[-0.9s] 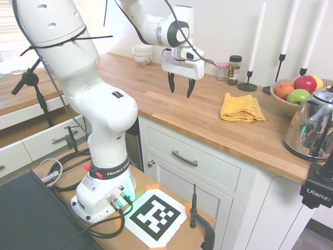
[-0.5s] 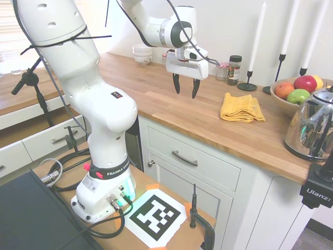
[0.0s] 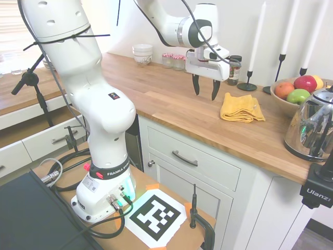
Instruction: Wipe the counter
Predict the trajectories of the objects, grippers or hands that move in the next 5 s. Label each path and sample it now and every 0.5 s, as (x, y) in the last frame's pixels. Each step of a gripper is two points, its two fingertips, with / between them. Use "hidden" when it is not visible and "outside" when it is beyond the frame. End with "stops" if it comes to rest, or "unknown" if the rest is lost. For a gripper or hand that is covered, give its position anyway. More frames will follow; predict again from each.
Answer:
yellow cloth: (241, 108) (241, 108) (241, 108) (241, 108) (242, 108) (243, 109) (243, 109) (243, 108) (215, 97) (197, 92) (182, 89)
gripper: (215, 98)/(201, 93) (237, 108)/(221, 102) (246, 116)/(230, 109) (245, 120)/(230, 113) (245, 120)/(229, 113) (242, 118)/(232, 113) (241, 117)/(238, 115) (239, 116)/(239, 116) (210, 102)/(210, 102) (189, 95)/(189, 95) (171, 91)/(171, 91)

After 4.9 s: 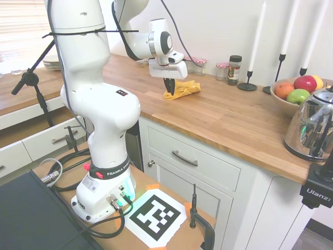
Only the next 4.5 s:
yellow cloth: (183, 89) (182, 89) (181, 89) (194, 93) (213, 98) (232, 106) (244, 110) stops
gripper: (175, 92)/(175, 92) (165, 90)/(165, 90) (178, 90)/(178, 90) (198, 94)/(198, 94) (217, 103)/(217, 103) (239, 115)/(239, 115) (250, 122)/(250, 122) (248, 122)/(247, 121) (247, 123)/(241, 119) (250, 118)/(237, 110)

